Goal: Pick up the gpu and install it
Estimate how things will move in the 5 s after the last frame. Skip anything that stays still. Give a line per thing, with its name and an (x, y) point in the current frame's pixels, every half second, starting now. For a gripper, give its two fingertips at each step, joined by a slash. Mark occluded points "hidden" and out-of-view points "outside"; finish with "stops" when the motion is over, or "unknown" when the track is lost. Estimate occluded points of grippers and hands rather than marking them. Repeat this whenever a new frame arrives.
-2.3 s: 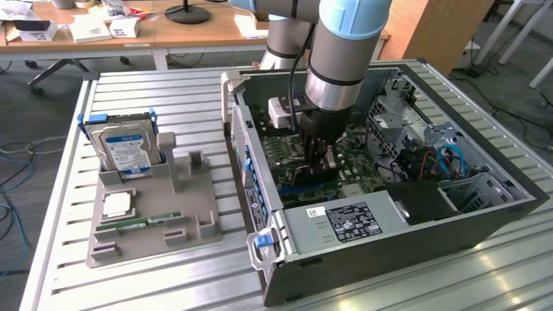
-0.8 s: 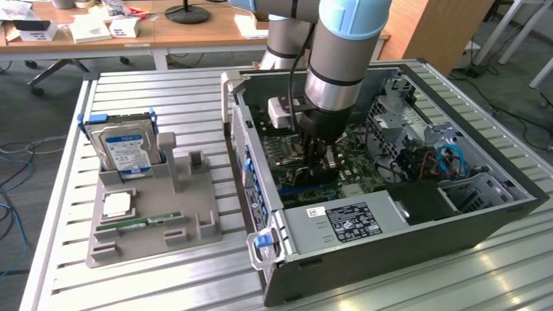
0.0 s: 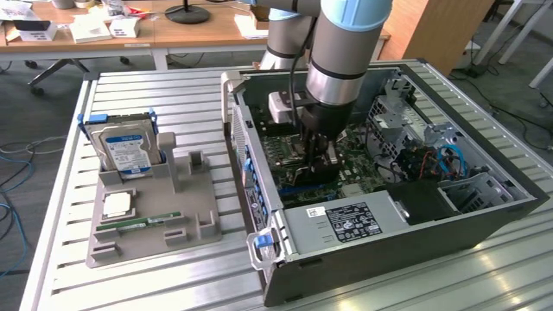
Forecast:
gripper: (307, 163)/(312, 173) (309, 158)/(313, 168) (310, 154)/(314, 164) (311, 151)/(315, 161) (312, 148)/(316, 157) (313, 145)/(317, 155) (313, 143)/(318, 153) (314, 141)/(318, 151) stops

